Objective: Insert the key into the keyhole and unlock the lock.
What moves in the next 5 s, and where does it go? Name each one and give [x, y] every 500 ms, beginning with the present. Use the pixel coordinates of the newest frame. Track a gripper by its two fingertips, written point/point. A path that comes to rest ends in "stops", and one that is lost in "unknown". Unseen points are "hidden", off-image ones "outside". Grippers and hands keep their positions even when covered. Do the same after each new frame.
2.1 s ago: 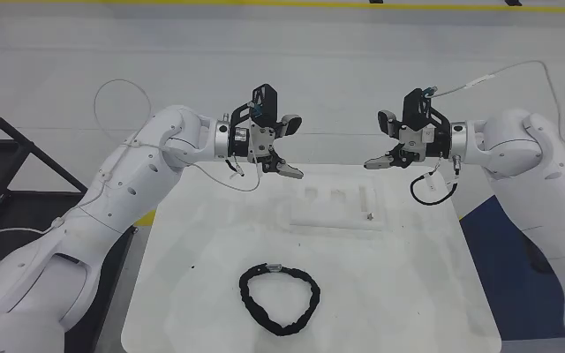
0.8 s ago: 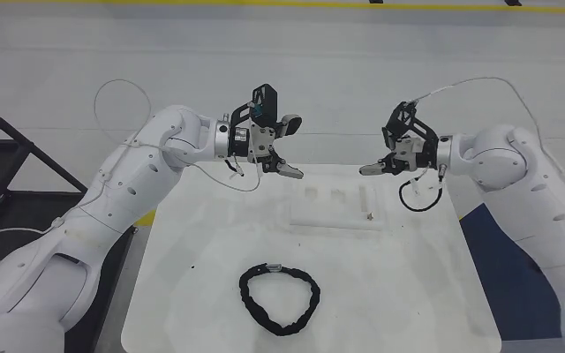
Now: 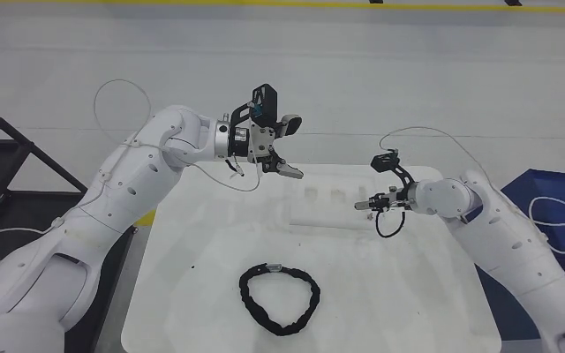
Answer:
small metal key: [370, 216] [370, 216] [370, 216] hidden hidden hidden hidden [366, 199] [370, 185] [375, 171] [377, 165]
robot's right gripper: [354, 207]/[389, 197] [351, 209]/[384, 201] [350, 216]/[386, 214] [352, 217]/[383, 218] [359, 217]/[374, 218] [363, 219]/[369, 220] [367, 214]/[368, 214] [363, 198]/[364, 198] [370, 175]/[371, 175] [378, 165]/[379, 165] [378, 165]/[379, 165]

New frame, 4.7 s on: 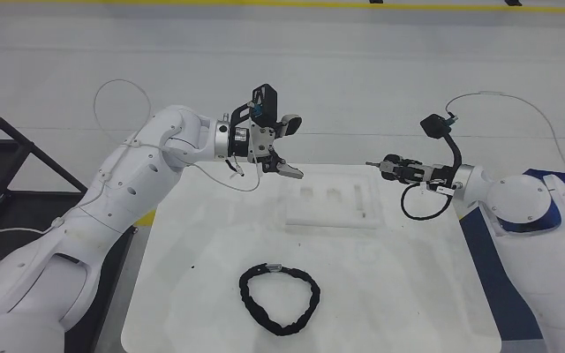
small metal key: [377, 165] [377, 165] [377, 165] [377, 165] [377, 165] [377, 165] [377, 165] [377, 165] [377, 165] [376, 166] [371, 175]
black chain lock: [280, 299] [280, 299] [280, 299] [280, 299] [280, 299] [280, 299] [280, 299] [280, 299] [280, 299] [281, 297] [284, 283]
robot's left gripper: [300, 121]/[302, 178] [294, 141]/[296, 196] [290, 191]/[287, 242] [284, 217]/[277, 264] [284, 215]/[279, 262] [269, 232]/[263, 282] [268, 244]/[261, 295] [273, 251]/[269, 288] [275, 262]/[273, 282] [278, 264]/[278, 267] [287, 246]/[287, 250]
robot's right gripper: [378, 165]/[379, 165] [378, 165]/[379, 165] [378, 165]/[379, 165] [378, 165]/[379, 165] [378, 165]/[379, 165] [378, 165]/[379, 165] [378, 165]/[379, 165] [378, 165]/[379, 165] [378, 165]/[379, 165] [378, 165]/[379, 165] [370, 177]/[371, 177]

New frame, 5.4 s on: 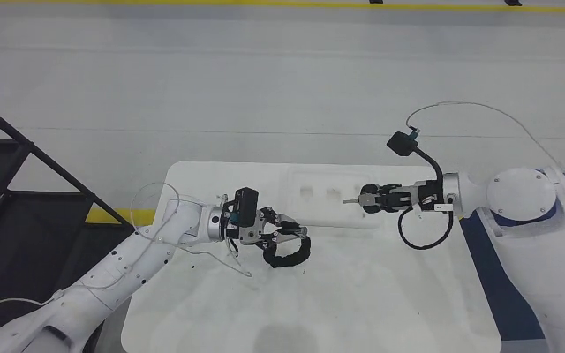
small metal key: [356, 201] [351, 205] [350, 211] [342, 225] [335, 220] [333, 219] [331, 219] [329, 218] stops
black chain lock: [287, 247] [301, 247] [299, 239] [303, 234] [302, 240] [302, 235] [302, 237] [301, 237] [300, 236] [299, 238] [299, 242]
robot's left gripper: [300, 228]/[300, 232] [312, 214]/[312, 218] stops
robot's right gripper: [357, 201]/[358, 200] [352, 204]/[352, 204] [351, 211]/[352, 211] [343, 225]/[343, 224] [336, 220]/[337, 219] [334, 222]/[334, 221] [332, 217]/[333, 217] [331, 218]/[331, 217] [328, 217]/[328, 216] [325, 217]/[326, 217] [320, 222]/[345, 199]

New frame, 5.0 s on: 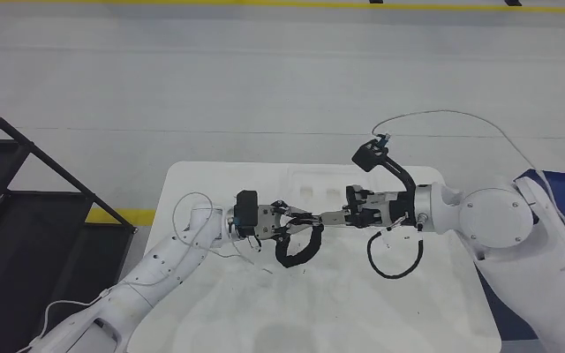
small metal key: [325, 218] [328, 215] [331, 213] [332, 217] [334, 220] [332, 220] [330, 220] [327, 226] [321, 240] [316, 250] [314, 253]
black chain lock: [299, 242] [297, 246] [295, 248] [295, 246] [295, 244] [303, 250] [310, 256] [313, 261] [308, 263] stops
robot's left gripper: [312, 216]/[313, 220] [312, 214]/[312, 218] [311, 214]/[311, 217] [315, 217]/[315, 221] [315, 220]/[315, 224] [315, 221]/[315, 224] [317, 221]/[317, 225] [314, 225]/[314, 228] [302, 239]/[302, 243] [301, 247]/[302, 255] [297, 192]/[298, 241]
robot's right gripper: [320, 222]/[345, 199] [344, 240]/[362, 192] [346, 241]/[362, 192] [344, 248]/[349, 184] [337, 240]/[338, 200] [330, 222]/[330, 221] [325, 217]/[325, 217] [327, 228]/[329, 215] [342, 245]/[347, 198] [342, 246]/[346, 200] [347, 234]/[347, 186]

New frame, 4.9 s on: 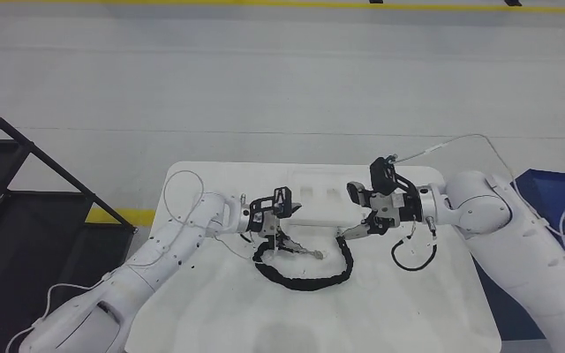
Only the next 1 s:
robot's left gripper: [299, 205]/[300, 251] [296, 141]/[301, 193] [287, 118]/[295, 169]
robot's right gripper: [345, 240]/[345, 193] [361, 196]/[365, 149] [371, 168]/[378, 124]

